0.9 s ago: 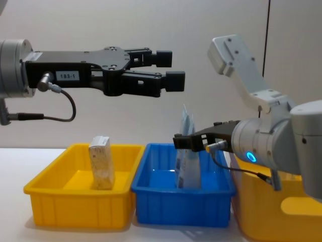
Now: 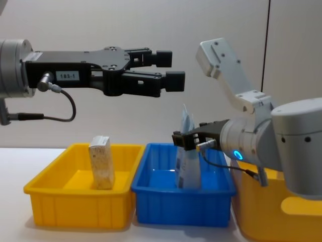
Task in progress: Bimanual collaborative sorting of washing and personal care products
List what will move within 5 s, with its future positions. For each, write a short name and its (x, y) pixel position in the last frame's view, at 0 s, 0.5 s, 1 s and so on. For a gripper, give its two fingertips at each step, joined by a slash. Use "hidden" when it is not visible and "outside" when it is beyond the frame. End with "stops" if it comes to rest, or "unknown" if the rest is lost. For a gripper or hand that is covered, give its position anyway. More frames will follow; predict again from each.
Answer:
blue and white tube: (191, 163) (186, 161) (187, 149) (188, 137) (205, 107) (233, 66) (268, 63) (285, 93) (290, 129) (297, 165) (303, 194)
right gripper: (174, 140)/(175, 136) (179, 139)/(180, 134) (182, 124)/(183, 120) (185, 110)/(187, 105) (206, 79)/(207, 73) (238, 35)/(239, 30) (273, 35)/(273, 30) (286, 67)/(287, 61) (284, 80)/(285, 75) (282, 80)/(282, 76) (280, 80)/(280, 76)

